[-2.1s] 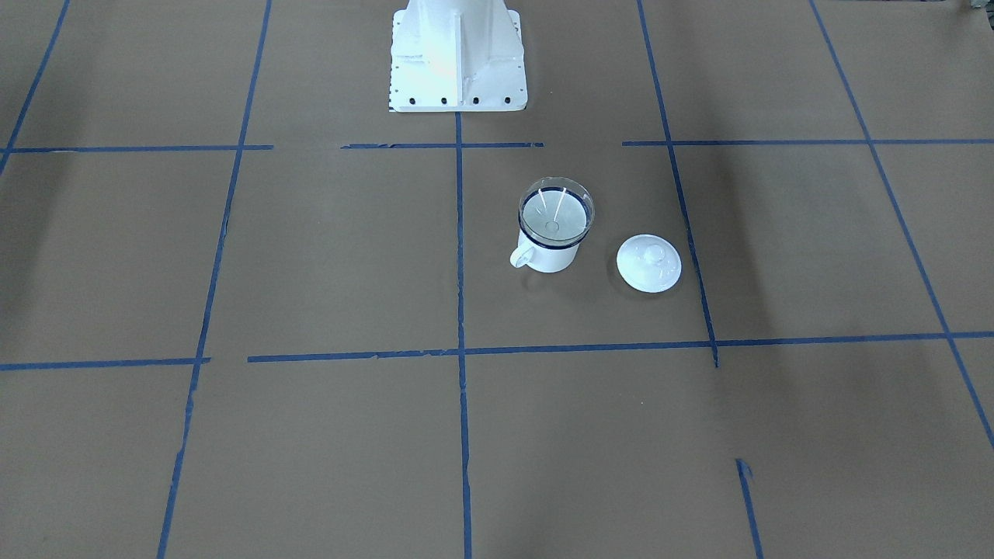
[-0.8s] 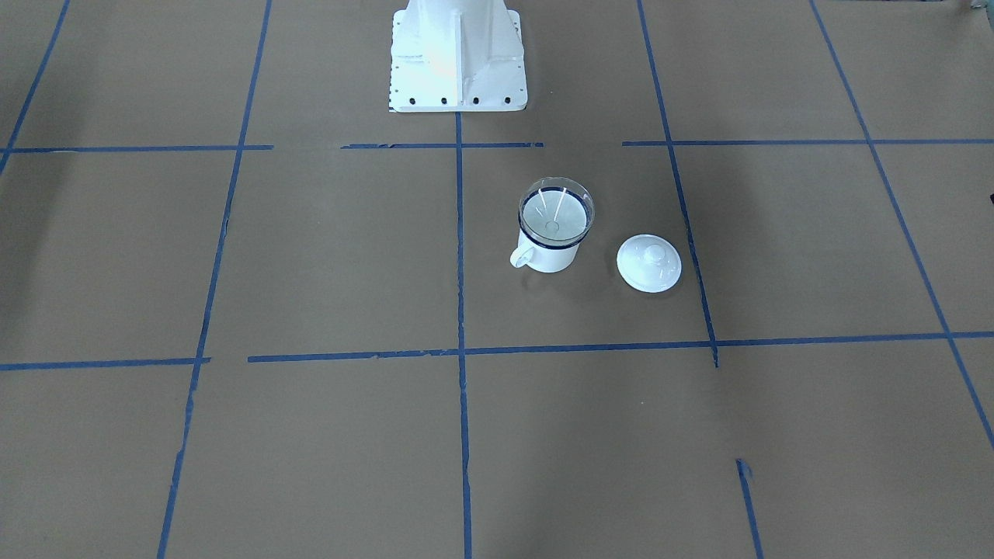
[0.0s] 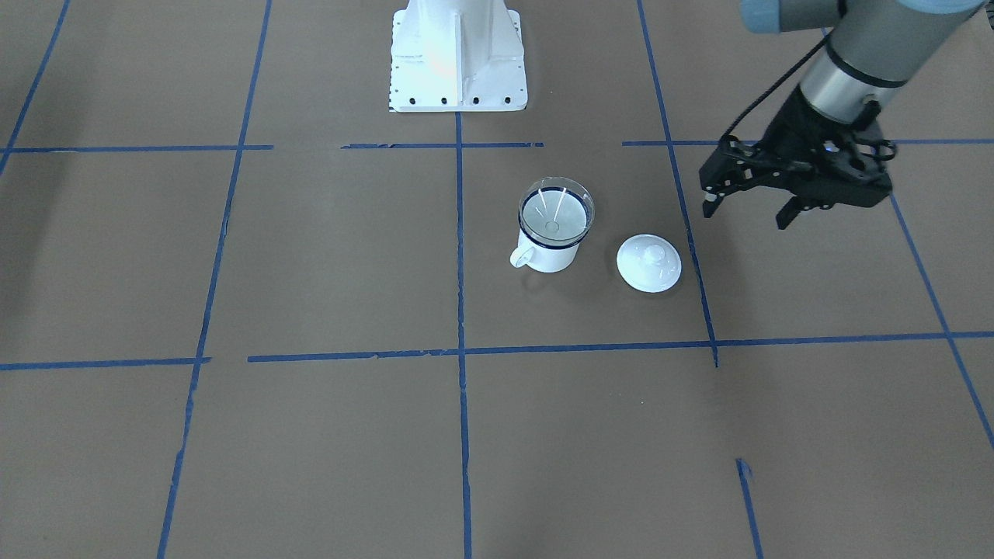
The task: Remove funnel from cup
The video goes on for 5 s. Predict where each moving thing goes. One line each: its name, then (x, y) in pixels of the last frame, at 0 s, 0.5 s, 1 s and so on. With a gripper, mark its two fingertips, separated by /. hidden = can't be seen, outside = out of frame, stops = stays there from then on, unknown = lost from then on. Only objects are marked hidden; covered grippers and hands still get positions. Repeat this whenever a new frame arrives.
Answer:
clear plastic funnel: (556, 214) (556, 214) (556, 214) (556, 214) (556, 214) (556, 215) (556, 215) (556, 216) (565, 218) (588, 229) (616, 245)
robot's left gripper: (780, 226)/(712, 215) (698, 224)/(634, 214) (640, 210)/(582, 207) (620, 208)/(568, 205) (597, 213)/(575, 211) (592, 216)/(577, 215) (588, 216)/(585, 216) (592, 217)/(589, 217) (607, 224)/(604, 223) (628, 216)/(626, 216) (660, 212)/(657, 212)

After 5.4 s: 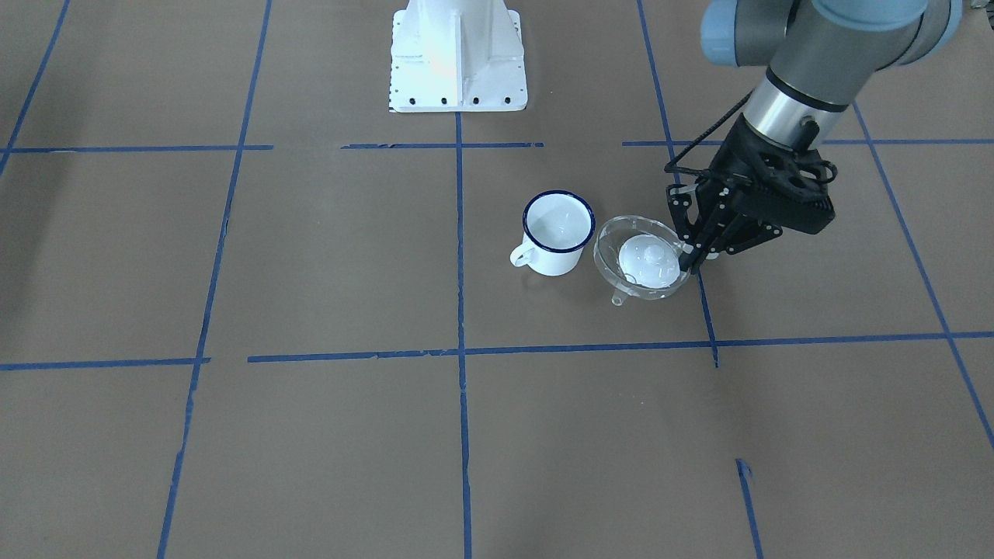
clear plastic funnel: (641, 259) (669, 320) (697, 380) (702, 407) (683, 399) (669, 393) (666, 392) (668, 393) (675, 395) stops
robot's left gripper: (687, 269)/(684, 268) (727, 339)/(723, 338) (771, 397)/(767, 397) (732, 398)/(729, 397) (714, 389)/(712, 389) (706, 383)/(703, 383) (717, 380)/(684, 378) (725, 365)/(667, 355) (753, 303)/(696, 288) (743, 268)/(687, 254) (720, 271)/(662, 262)

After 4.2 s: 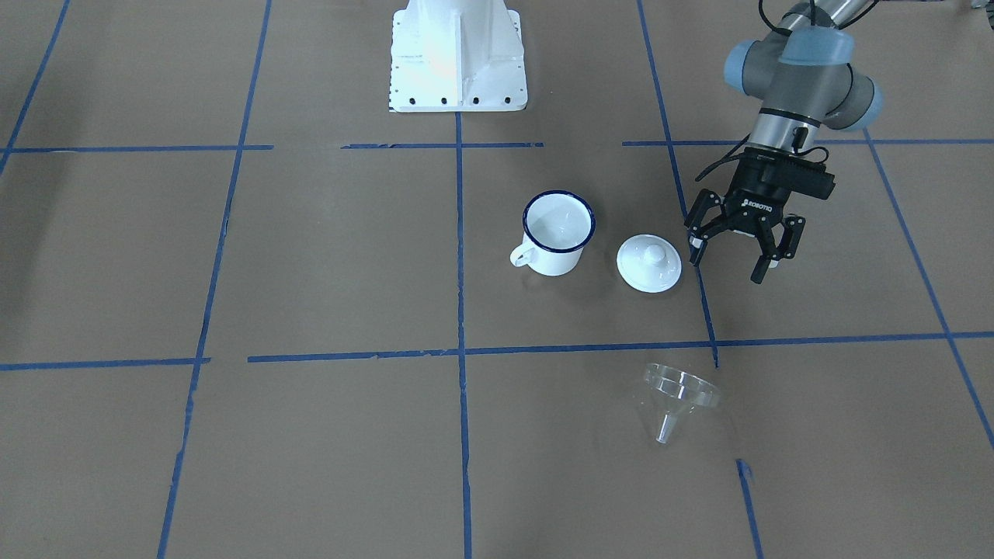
robot's left gripper: (752, 283)/(695, 267) (737, 267)/(681, 253) (714, 270)/(655, 265) (704, 276)/(649, 274) (683, 263)/(632, 261) (677, 261)/(636, 259) (669, 261)/(641, 259) stops

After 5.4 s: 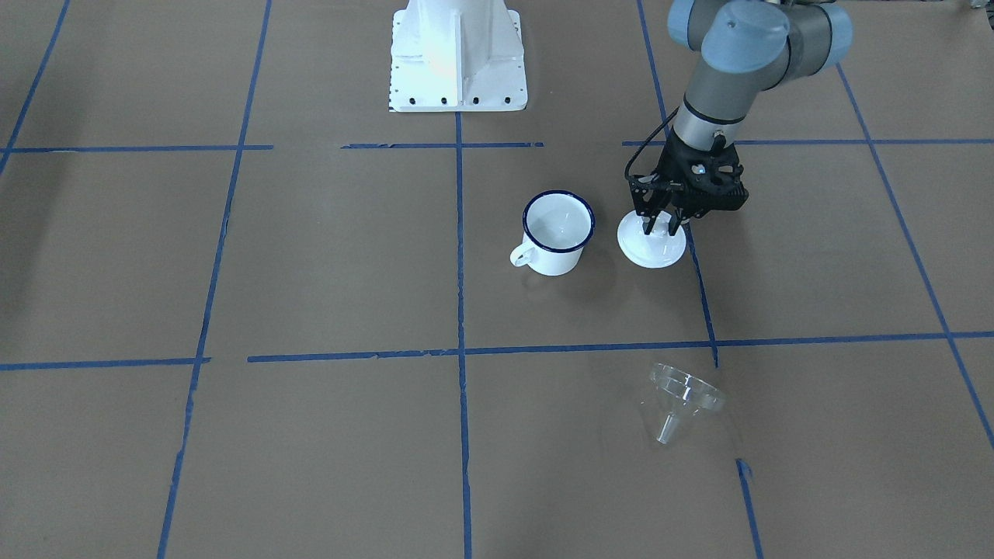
round white lid: (651, 238) (625, 217) (599, 196) (576, 190) (563, 201) (559, 212) stops
robot's left gripper: (669, 232)/(648, 231) (671, 180)/(647, 179) (622, 171)/(598, 170) (589, 186)/(566, 186) (578, 198)/(556, 197) (577, 205)/(554, 204) (576, 208)/(554, 207) (575, 209)/(553, 208) (591, 211)/(538, 207) (601, 208)/(542, 203) (663, 226)/(598, 217)

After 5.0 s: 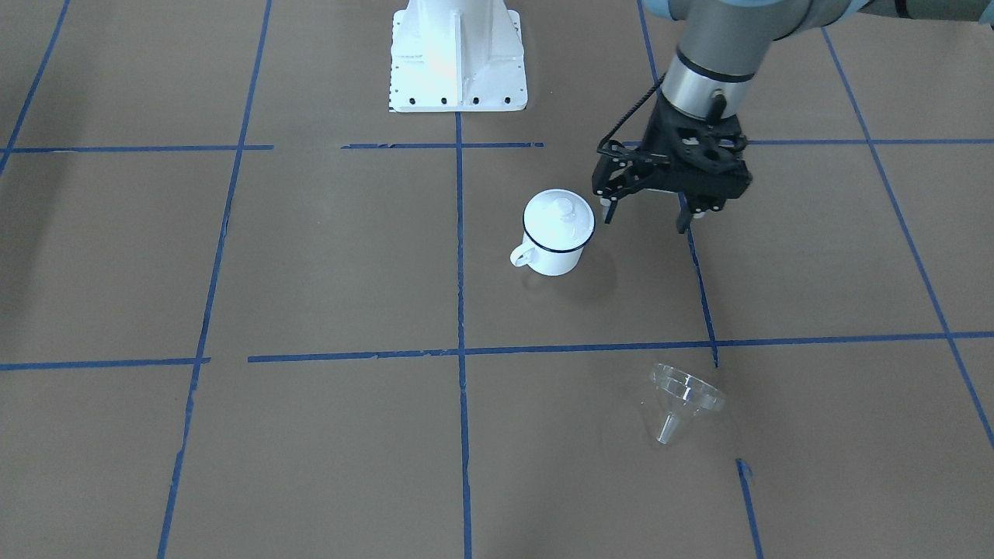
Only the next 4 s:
robot's left gripper: (672, 229)/(606, 219) (888, 276)/(816, 258) outside outside outside outside stops

